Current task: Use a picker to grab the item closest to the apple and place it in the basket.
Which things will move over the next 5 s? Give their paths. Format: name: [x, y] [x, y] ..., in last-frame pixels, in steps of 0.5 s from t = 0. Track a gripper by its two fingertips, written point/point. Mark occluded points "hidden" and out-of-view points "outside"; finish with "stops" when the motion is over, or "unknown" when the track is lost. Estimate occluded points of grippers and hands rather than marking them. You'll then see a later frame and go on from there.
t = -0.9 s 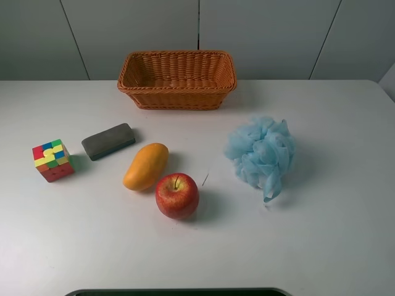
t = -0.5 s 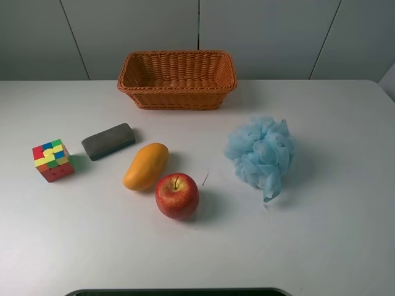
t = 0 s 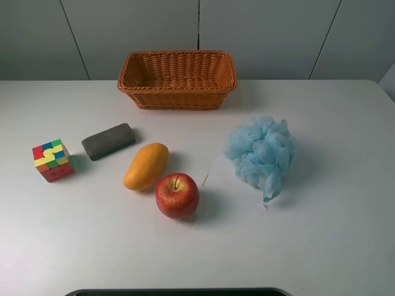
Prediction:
yellow-orange mango: [146, 166] [146, 166] [146, 166] [146, 166] [146, 166] [146, 166] [145, 166] [151, 137] [164, 89] [176, 43] [180, 48]
black robot gripper: outside outside outside [87, 133]/[126, 140] [105, 151]/[141, 158] [124, 168]/[156, 176] [128, 171]/[157, 181] [136, 142]/[165, 153] [148, 95]/[179, 104] [160, 49]/[192, 57] [167, 52]/[193, 60]

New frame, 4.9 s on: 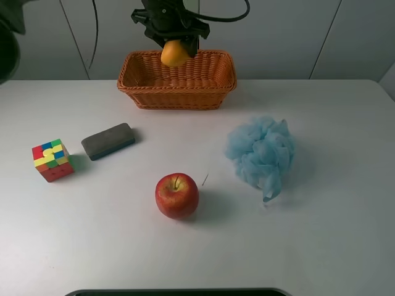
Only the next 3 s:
yellow-orange mango: [179, 46] [182, 55] [181, 76] [183, 79] stops
black robot gripper: [166, 49]/[193, 57] [170, 62]/[193, 69] [169, 68]/[194, 76] outside outside outside outside

